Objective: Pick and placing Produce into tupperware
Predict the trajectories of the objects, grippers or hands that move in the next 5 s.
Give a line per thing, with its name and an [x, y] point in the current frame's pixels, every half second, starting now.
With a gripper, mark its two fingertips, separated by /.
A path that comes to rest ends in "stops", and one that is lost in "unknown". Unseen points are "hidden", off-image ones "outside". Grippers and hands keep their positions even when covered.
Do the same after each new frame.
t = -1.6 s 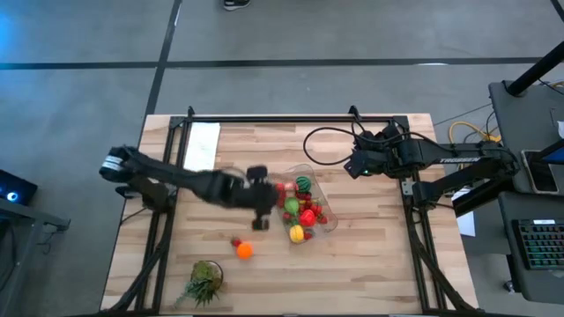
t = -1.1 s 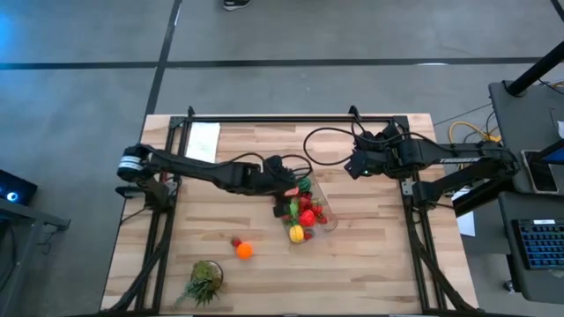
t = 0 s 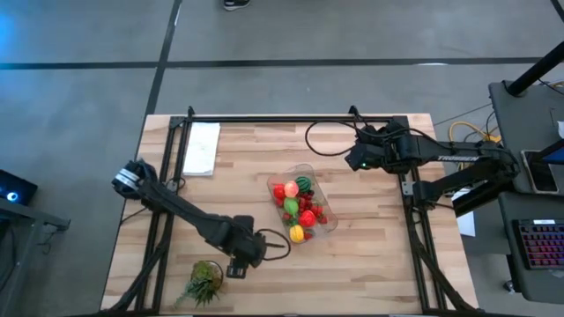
orange: hidden hidden hidden hidden hidden hidden [297, 188] [310, 201] stops
robot's left gripper: [251, 246]/[249, 261] [246, 247]/[245, 261] [248, 248]/[247, 262] [250, 243]/[250, 257] [251, 235]/[251, 250] [256, 189]/[259, 203] [293, 176]/[298, 189] [274, 187]/[279, 204] [252, 225]/[251, 243] [238, 237]/[239, 255] [237, 234]/[240, 250]
robot's right gripper: [357, 141]/[369, 132] [357, 141]/[369, 132] [356, 141]/[368, 132] [356, 142]/[368, 132] [356, 144]/[368, 134] [353, 139]/[366, 129] [354, 139]/[366, 130] [355, 135]/[367, 126] [352, 130]/[364, 121] stops

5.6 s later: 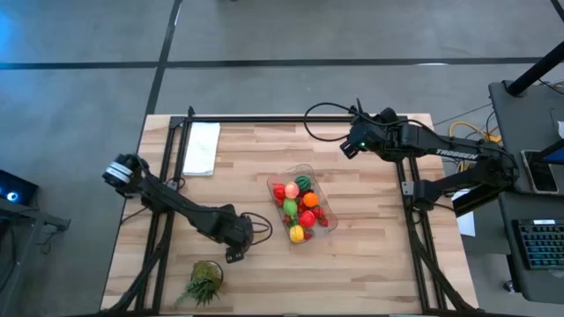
robot's left gripper: [239, 231]/[243, 247] [240, 235]/[242, 247] [237, 239]/[238, 245] [244, 231]/[245, 236] [279, 196]/[281, 203] [301, 195]/[301, 202] [295, 191]/[297, 206] [280, 187]/[283, 202] [247, 182]/[245, 194] [223, 178]/[216, 191] [215, 179]/[206, 193]
robot's right gripper: [351, 130]/[363, 120] [351, 130]/[363, 121] [351, 130]/[362, 121] [349, 129]/[361, 119] [344, 129]/[356, 120] [346, 130]/[357, 121] [346, 130]/[358, 121] [338, 130]/[348, 119] [350, 136]/[359, 127] [365, 147]/[368, 138] [367, 171]/[363, 162]

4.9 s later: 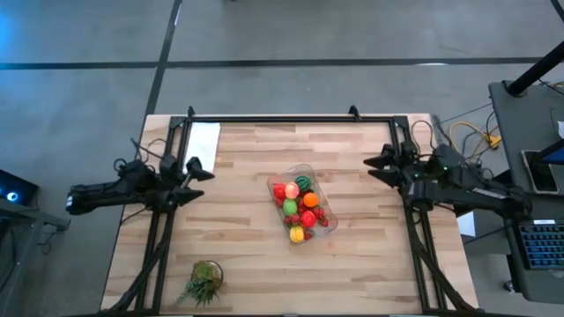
robot's left gripper: [214, 177]/[204, 191] [218, 181]/[209, 194] [222, 185]/[215, 198] stops
robot's right gripper: [366, 170]/[362, 162] [369, 189]/[361, 180] [365, 197]/[357, 187] [362, 202]/[355, 192] stops

